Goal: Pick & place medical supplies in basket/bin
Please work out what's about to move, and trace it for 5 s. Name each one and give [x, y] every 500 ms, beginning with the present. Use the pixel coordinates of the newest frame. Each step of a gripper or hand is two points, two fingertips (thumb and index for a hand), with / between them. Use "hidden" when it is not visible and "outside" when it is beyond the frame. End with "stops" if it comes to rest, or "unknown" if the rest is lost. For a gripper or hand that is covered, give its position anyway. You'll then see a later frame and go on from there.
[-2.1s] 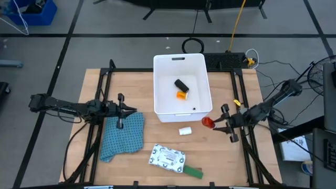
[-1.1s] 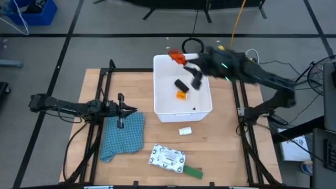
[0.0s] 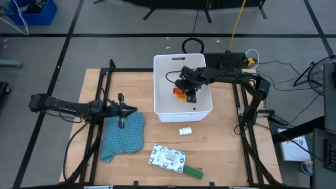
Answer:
red bottle with white cap: [180, 91] [181, 93] [178, 96] [177, 98] stops
orange pill bottle: [182, 96] [190, 103] stops
robot's left gripper: [138, 108]/[138, 110] [137, 108]/[138, 110] [137, 108]/[138, 109] [137, 107]/[138, 109] [137, 106]/[137, 108] [138, 107]/[138, 108] [138, 107]/[138, 108] [137, 117]/[137, 119] [146, 135]/[146, 136] [151, 152]/[147, 158] [155, 152]/[150, 158]
robot's right gripper: [186, 95]/[186, 91] [185, 95]/[186, 89] [184, 87]/[185, 79] [198, 86]/[198, 85] [207, 112]/[207, 112] [209, 115]/[209, 115] [207, 117]/[207, 117] [207, 116]/[207, 116] [206, 112]/[206, 112] stops

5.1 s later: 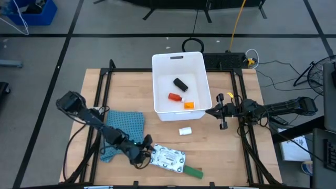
white patterned packet: [167, 158] [167, 158] [167, 158] [159, 138] [150, 118] [141, 98] [174, 81] [183, 92] [186, 99] [186, 102] [177, 102]
robot's left gripper: [156, 152]/[151, 157] [156, 153]/[153, 157] [156, 154]/[155, 154] [142, 145]/[142, 145] [129, 117]/[129, 117] [132, 89]/[132, 89] [172, 68]/[172, 68] [182, 81]/[182, 81] [181, 88]/[181, 88] [182, 84]/[183, 91] [153, 89]/[152, 95]

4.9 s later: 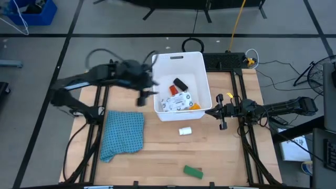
small white bottle: [185, 131] [185, 131] [185, 131] [185, 131] [185, 131] [185, 131] [185, 132] [183, 134] [195, 131] [207, 128] [219, 121]
robot's left gripper: [160, 83]/[160, 91] [141, 106]/[141, 106] [137, 113]/[137, 113] stops
robot's right gripper: [205, 112]/[205, 112] [205, 113]/[205, 113] [208, 111]/[208, 111] [198, 124]/[197, 123] [187, 140]/[185, 129] [186, 139]/[184, 129] [185, 138]/[184, 128] [182, 137]/[182, 131] [193, 138]/[190, 132] [209, 132]/[206, 124] [222, 125]/[219, 119]

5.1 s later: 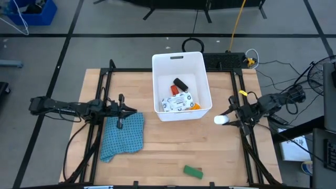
small white bottle: [222, 120] [221, 119] [214, 115] [193, 83] [178, 75] [172, 77] [171, 79] [164, 89] stops
robot's left gripper: [137, 110]/[137, 112] [137, 110]/[137, 112] [137, 110]/[137, 111] [137, 107]/[137, 108] [137, 106]/[137, 108] [136, 103]/[136, 104] [136, 103]/[136, 104] [136, 103]/[136, 105] [137, 104]/[137, 105] [137, 105]/[137, 106] [137, 108]/[137, 109]
robot's right gripper: [222, 124]/[219, 117] [221, 126]/[218, 119] [216, 120]/[213, 113] [192, 87]/[193, 80] [177, 79]/[179, 74] [168, 80]/[170, 76] [171, 80]/[174, 74] [173, 75]/[176, 68] [200, 95]/[200, 94] [212, 115]/[212, 115] [208, 115]/[208, 115]

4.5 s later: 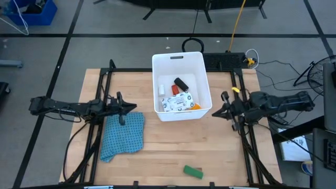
green bandage roll: [193, 172] [193, 172] [193, 172] [193, 172] [193, 172] [193, 172] [193, 172] [193, 173] [192, 170] [193, 153] [209, 117]
robot's left gripper: [137, 105]/[137, 106] [137, 108]/[137, 109] stops
robot's right gripper: [212, 115]/[212, 115] [208, 115]/[208, 115] [208, 116]/[208, 116] [203, 129]/[203, 129] [198, 160]/[197, 153] [195, 169]/[196, 160] [193, 178]/[193, 168] [197, 178]/[197, 168] [195, 174]/[195, 170] [195, 157]/[194, 155] [209, 121]/[209, 119]

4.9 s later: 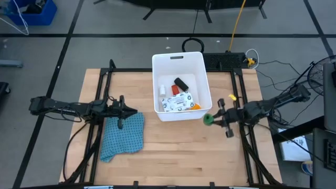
green bandage roll: [208, 120] [213, 107] [202, 85] [183, 67] [177, 70] [177, 72] [179, 72] [182, 73] [185, 74] [189, 76] [190, 77]
human hand: outside outside outside outside outside outside [203, 181]/[198, 174] [205, 182]/[201, 174] [208, 182]/[204, 175] [211, 183]/[208, 176] [211, 184]/[210, 177]
robot's right gripper: [207, 123]/[207, 121] [213, 115]/[212, 114] [203, 87]/[203, 85] [183, 67]/[183, 66] [178, 71]/[178, 70] [176, 73]/[176, 72] [180, 75]/[180, 74] [187, 71]/[187, 70] [191, 77]/[192, 76] [193, 79]/[193, 78] [192, 81]/[192, 78]

